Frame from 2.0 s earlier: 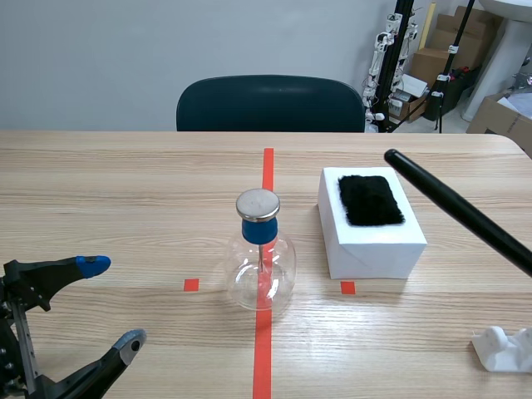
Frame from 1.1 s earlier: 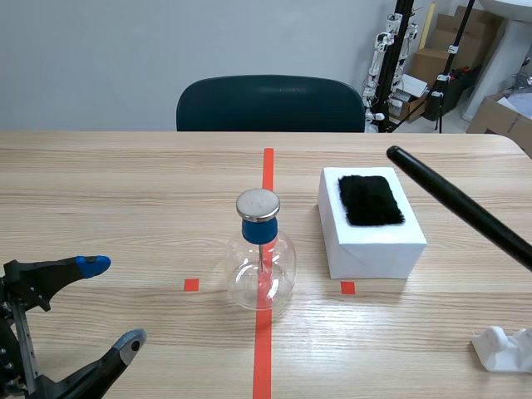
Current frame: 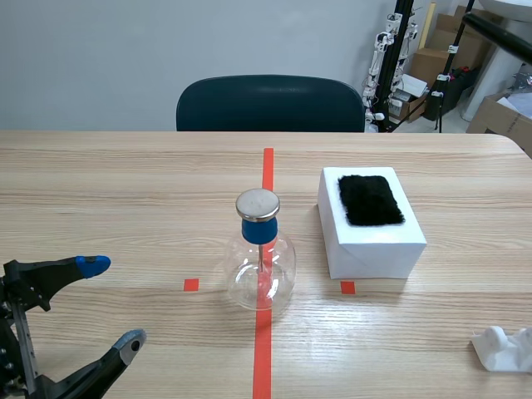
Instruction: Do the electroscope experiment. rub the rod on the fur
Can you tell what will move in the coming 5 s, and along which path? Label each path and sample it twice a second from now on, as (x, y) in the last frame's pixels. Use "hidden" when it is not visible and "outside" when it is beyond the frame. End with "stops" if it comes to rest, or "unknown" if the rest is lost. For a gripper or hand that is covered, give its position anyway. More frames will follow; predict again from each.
black rubber rod: (501, 37) (471, 75) (461, 150) (454, 185) (455, 186) (461, 174) (461, 176) (463, 173) (457, 176) (455, 177) (458, 173)

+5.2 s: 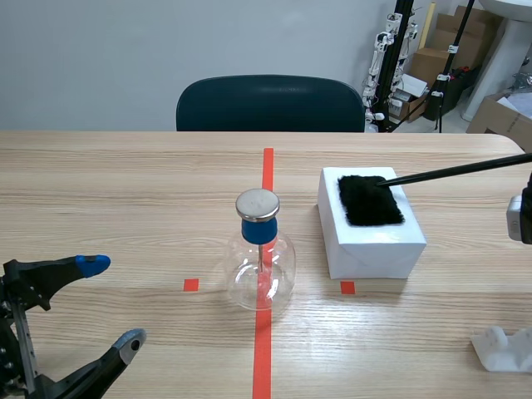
black rubber rod: (459, 170) (442, 174) (435, 175) (445, 173) (439, 173) (450, 158) (453, 130) (455, 102) (440, 133) (425, 193) (421, 196)

